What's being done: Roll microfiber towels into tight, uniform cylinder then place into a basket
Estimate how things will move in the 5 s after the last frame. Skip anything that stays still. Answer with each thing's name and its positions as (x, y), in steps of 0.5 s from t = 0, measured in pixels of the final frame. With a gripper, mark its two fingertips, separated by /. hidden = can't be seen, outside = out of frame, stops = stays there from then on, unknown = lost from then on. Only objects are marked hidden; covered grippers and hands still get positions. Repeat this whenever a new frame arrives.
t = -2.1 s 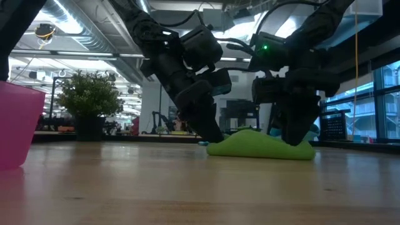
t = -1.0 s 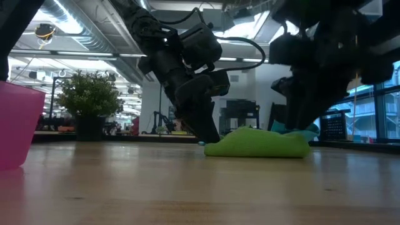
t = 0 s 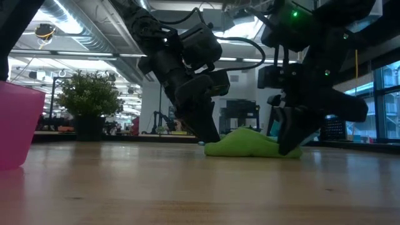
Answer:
green microfiber towel: (252, 145) (252, 145) (259, 144) (257, 144) (255, 144) (251, 144) (249, 141) (244, 140) (242, 139) (239, 138) (238, 137)
robot's left gripper: (214, 158)/(214, 158) (215, 158)/(215, 158) (215, 158)/(215, 158) (214, 158)/(214, 158) (215, 158)/(215, 158) (214, 158)/(214, 158) (214, 159)/(214, 159) (214, 159)/(214, 159) (218, 156)/(218, 156) (214, 146)/(215, 145) (210, 115)/(210, 114)
robot's right gripper: (284, 159)/(283, 158) (291, 161)/(290, 161) (286, 139)/(286, 139) (267, 117)/(267, 117) (290, 127)/(290, 128) (273, 140)/(273, 141) (267, 132)/(267, 132) (258, 128)/(259, 129) stops

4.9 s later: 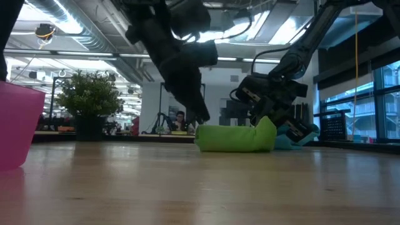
robot's left gripper: (208, 119)/(209, 118) (207, 117)/(208, 117) (208, 125)/(209, 126) (209, 128)/(209, 129) (212, 125)/(213, 126) (216, 137)/(217, 138) (214, 146)/(214, 146) (212, 148)/(212, 148) stops
robot's right gripper: (256, 127)/(257, 128) (257, 127)/(258, 128) (257, 127)/(257, 128) (257, 127)/(257, 128) (257, 127)/(257, 128) (257, 128)/(258, 129) (255, 128)/(256, 129) (253, 129)/(254, 130) (250, 130)/(257, 137) (245, 91)/(250, 99) (253, 118)/(257, 124)

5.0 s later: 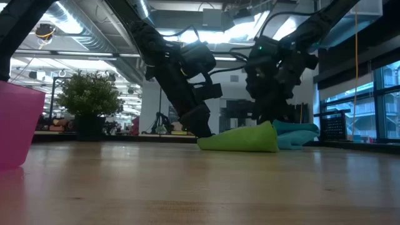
robot's left gripper: (211, 149)/(211, 149) (211, 149)/(211, 149) (211, 137)/(211, 137) (205, 121)/(205, 121) (161, 127)/(161, 127) (149, 108)/(149, 108) (159, 98)/(159, 98) (157, 95)/(157, 95) (167, 93)/(167, 93) (182, 92)/(182, 92) (177, 94)/(177, 94)
robot's right gripper: (253, 118)/(257, 124) (258, 143)/(262, 148) (258, 144)/(263, 149) (258, 145)/(263, 149) (259, 145)/(263, 149) (265, 145)/(265, 149) (264, 144)/(262, 148) (264, 145)/(260, 147) (263, 144)/(258, 146) (262, 144)/(257, 146) (257, 142)/(253, 143)

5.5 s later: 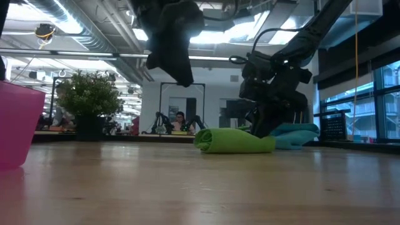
green microfiber towel: (233, 141) (231, 141) (230, 141) (228, 140) (227, 140) stops
robot's left gripper: (189, 84)/(191, 82) (196, 98)/(208, 88) (220, 126)/(235, 120) (221, 150)/(238, 150) (217, 147)/(235, 151) (211, 148)/(232, 151) (218, 150)/(225, 151) (222, 150)/(222, 150) stops
robot's right gripper: (253, 140)/(249, 142) (252, 139)/(248, 141) (250, 138)/(246, 140) (248, 137)/(244, 139) (248, 137)/(244, 139) (248, 137)/(244, 138) (248, 137)/(244, 138) (248, 137)/(244, 138) (243, 134)/(240, 136) stops

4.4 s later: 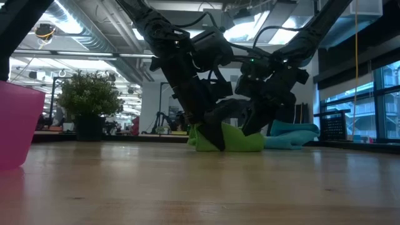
green microfiber towel: (225, 139) (225, 139) (225, 139) (209, 133) (180, 84) (140, 42) (77, 15) (34, 4) hidden hidden hidden
robot's left gripper: (222, 151)/(222, 151) (222, 151)/(223, 151) (222, 151)/(223, 151) (202, 142)/(203, 142) (178, 93)/(179, 93) (133, 52)/(133, 52) (62, 11)/(62, 9) outside outside outside outside
robot's right gripper: (243, 135)/(240, 136) (244, 136)/(242, 137) (245, 138)/(242, 140) (243, 115)/(242, 121) (252, 72)/(251, 79) (254, 57)/(253, 66) (254, 57)/(252, 65) (256, 51)/(252, 61) (260, 36)/(252, 48) (257, 34)/(249, 46) (257, 34)/(250, 46)

